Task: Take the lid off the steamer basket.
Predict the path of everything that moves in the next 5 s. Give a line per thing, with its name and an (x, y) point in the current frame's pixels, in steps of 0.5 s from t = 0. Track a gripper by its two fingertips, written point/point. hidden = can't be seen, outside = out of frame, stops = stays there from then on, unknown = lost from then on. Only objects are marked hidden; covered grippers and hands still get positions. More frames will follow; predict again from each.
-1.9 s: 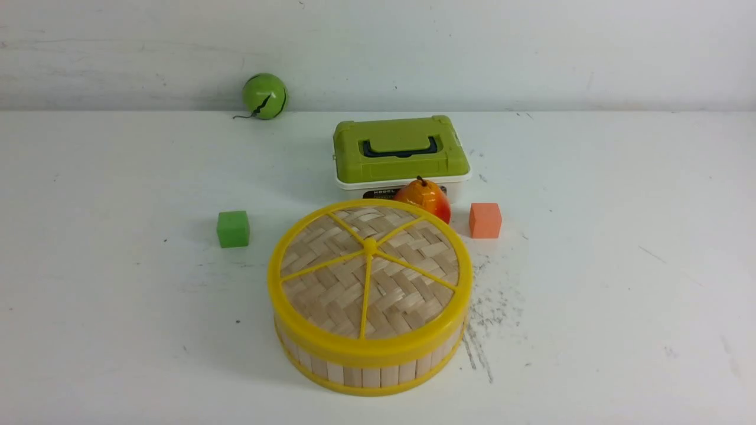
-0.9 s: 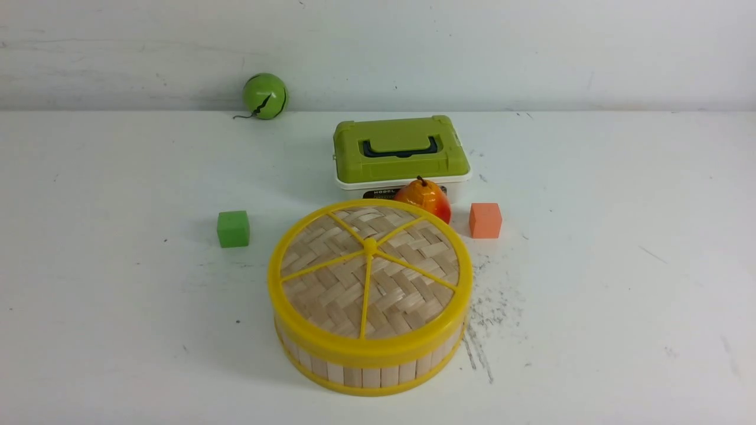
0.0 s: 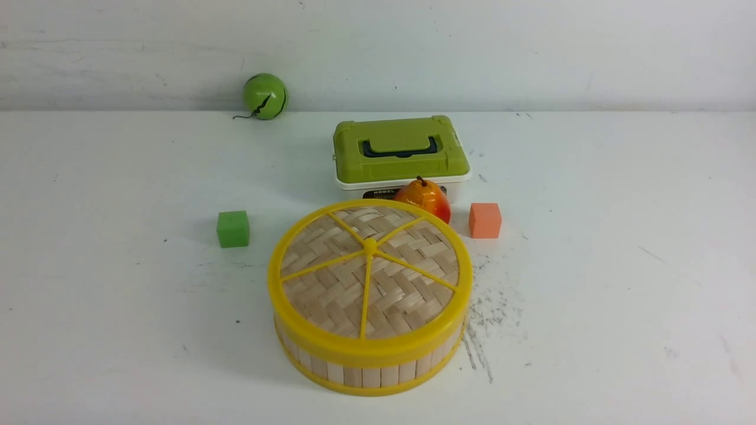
woven bamboo steamer lid with yellow rim: (370, 279) (370, 279) (370, 279) (370, 279) (370, 279) (370, 279) (370, 279) (393, 212) (587, 267) (628, 321) (617, 322)
robot's right gripper: outside outside outside (710, 233)/(711, 233) (462, 191)/(464, 190) (361, 243)/(386, 225) (365, 254)/(378, 243) (393, 183)/(401, 176) (638, 234)/(649, 231) (625, 296)/(635, 294) (613, 286)/(641, 281)

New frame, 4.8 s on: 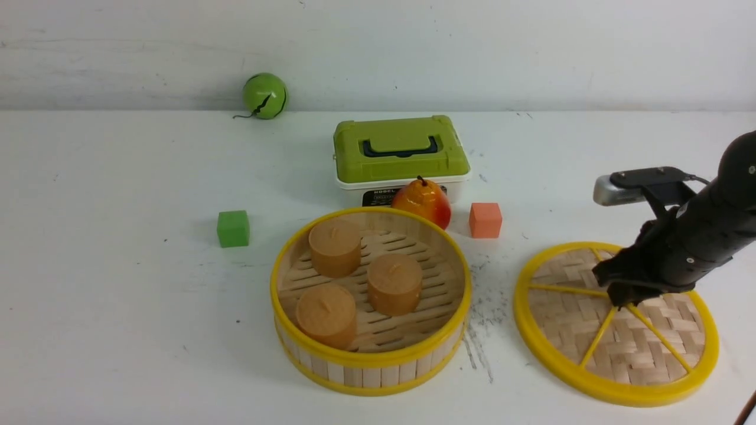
robot's right gripper: (614, 298)/(631, 295) (644, 191)/(670, 187) outside outside outside outside outside outside stops

